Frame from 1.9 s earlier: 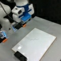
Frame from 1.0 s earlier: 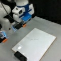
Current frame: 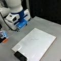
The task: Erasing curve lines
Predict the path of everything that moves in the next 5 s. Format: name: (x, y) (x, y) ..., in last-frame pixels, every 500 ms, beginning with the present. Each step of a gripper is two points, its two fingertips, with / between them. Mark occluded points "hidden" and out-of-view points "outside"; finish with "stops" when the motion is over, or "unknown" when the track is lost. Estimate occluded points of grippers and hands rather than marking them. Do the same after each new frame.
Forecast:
gripper: (19, 31)/(26, 25) (17, 34)/(24, 28) (14, 38)/(22, 32) (10, 46)/(17, 39) (9, 49)/(17, 42) (10, 51)/(18, 44) (12, 53)/(19, 46) (14, 55)/(21, 47) (15, 57)/(22, 50) (15, 60)/(21, 53) (15, 60)/(22, 53)

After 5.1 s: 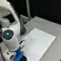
black whiteboard eraser: (21, 57) (21, 57) (21, 57) (21, 57) (21, 57) (21, 55) (19, 50) (19, 45) (21, 40) (24, 36) (25, 35)
gripper: (15, 60)/(22, 53) outside/(23, 54) (17, 60)/(23, 54) (18, 60)/(24, 53) (20, 59)/(23, 55) (19, 57)/(23, 53) (17, 50)/(21, 47) (15, 45)/(20, 42) (18, 39)/(23, 37) (22, 34)/(26, 32) (22, 33)/(26, 31)

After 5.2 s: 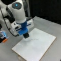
black whiteboard eraser: (25, 34) (27, 34) (28, 34) (29, 36) (30, 37) (29, 38) (29, 39) (29, 40) (29, 40) (29, 41) (30, 41)
gripper: (22, 34)/(27, 32) (25, 34)/(29, 32) (25, 34)/(30, 32) (26, 36)/(31, 34) (27, 37)/(32, 35) (27, 38)/(31, 36) (26, 38)/(31, 37) (27, 39)/(31, 38) (27, 40)/(31, 38) (27, 40)/(31, 38) (27, 40)/(31, 39)

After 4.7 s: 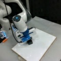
black whiteboard eraser: (29, 41) (30, 41) (31, 41) (33, 40) (35, 39) (37, 39) (38, 39) (37, 38) (36, 38) (33, 38) (30, 38)
gripper: (27, 40)/(31, 38) (28, 40)/(32, 39) (29, 41)/(33, 39) (31, 40)/(35, 38) (33, 39)/(37, 37) (35, 38)/(39, 36) (37, 39)/(40, 36) (39, 37)/(43, 35) (38, 37)/(42, 36) (30, 36)/(34, 34) (27, 38)/(32, 36)

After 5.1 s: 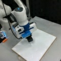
black whiteboard eraser: (29, 38) (28, 38) (27, 38) (27, 38) (27, 37) (26, 37) (25, 42) (24, 47) (23, 52) (23, 54) (23, 56)
gripper: (26, 38)/(31, 36) (24, 38)/(29, 36) (24, 38)/(29, 36) (24, 38)/(28, 35) (25, 37)/(28, 34) (23, 38)/(27, 35) (21, 44)/(24, 40) (19, 53)/(23, 48) (20, 54)/(23, 50) (20, 56)/(24, 51) (21, 58)/(24, 53)

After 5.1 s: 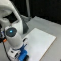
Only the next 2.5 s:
gripper: (21, 58)/(24, 54) (21, 59)/(24, 55) (21, 59)/(24, 55) (20, 59)/(24, 54) (18, 57)/(24, 50) (16, 51)/(23, 44)

